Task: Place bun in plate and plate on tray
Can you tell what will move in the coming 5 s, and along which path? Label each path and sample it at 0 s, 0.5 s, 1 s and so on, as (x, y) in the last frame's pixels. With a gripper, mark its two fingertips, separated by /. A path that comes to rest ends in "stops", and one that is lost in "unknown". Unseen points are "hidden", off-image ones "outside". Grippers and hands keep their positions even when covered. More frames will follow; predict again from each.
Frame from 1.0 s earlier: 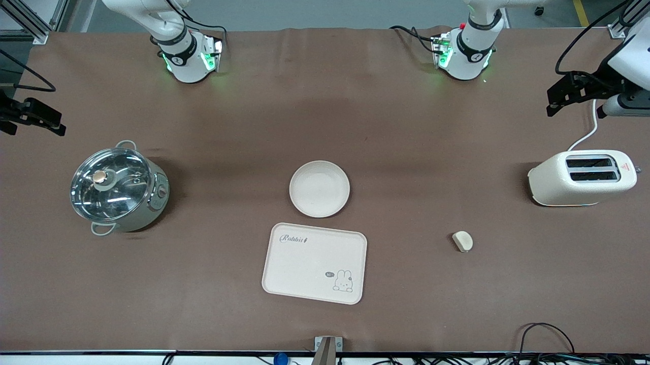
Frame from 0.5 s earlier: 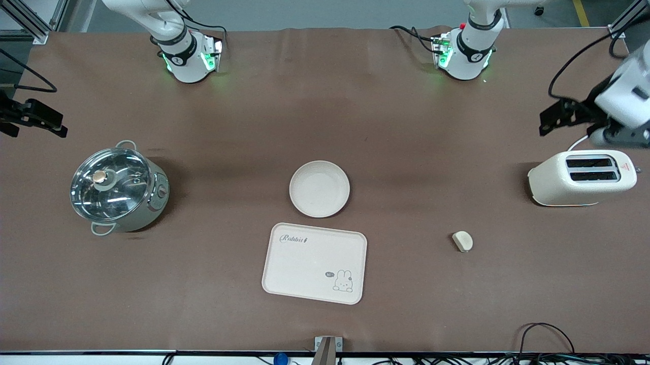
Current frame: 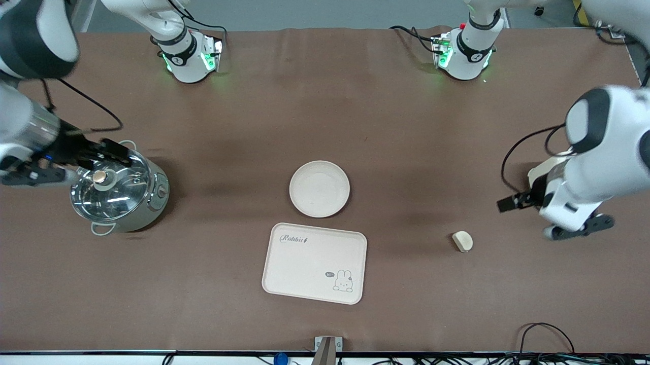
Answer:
small white bun: (462, 240) (462, 240) (459, 240) (446, 239) hidden hidden hidden hidden (305, 235) (309, 244) (314, 253)
round cream plate: (319, 189) (319, 189) (319, 189) (319, 189) (319, 189) (319, 189) (319, 189) (314, 204) (307, 229) (307, 248) (311, 257)
robot's left gripper: (500, 209)/(533, 201) (464, 242)/(489, 230) (452, 245)/(472, 234) (448, 243)/(454, 239) (384, 223)/(391, 218) (329, 192)/(337, 188) (312, 191)/(328, 182) (330, 210)/(356, 195) (465, 208)/(500, 196) (549, 142)/(594, 138) (557, 94)/(602, 92)
robot's right gripper: (97, 168)/(132, 165) (188, 180)/(214, 177) (253, 175)/(276, 174) (275, 181)/(296, 181) (281, 184)/(300, 185) (288, 185)/(297, 185) (292, 187)/(293, 187) (295, 189)/(296, 189) (276, 218)/(277, 217) (281, 249)/(282, 249) (280, 255)/(283, 255)

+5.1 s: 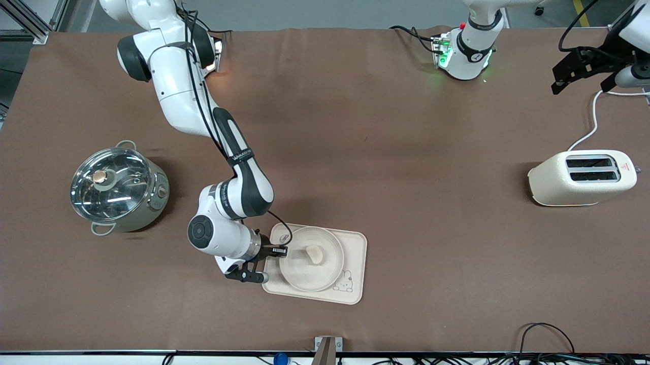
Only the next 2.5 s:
robot's left gripper: (554, 91)/(599, 89) (551, 96)/(595, 94) (551, 109)/(596, 107) stops
robot's right gripper: (279, 254)/(285, 255) (265, 255)/(289, 257) (190, 236)/(217, 238) (85, 188)/(119, 188) (17, 133)/(54, 135) (6, 122)/(50, 123)

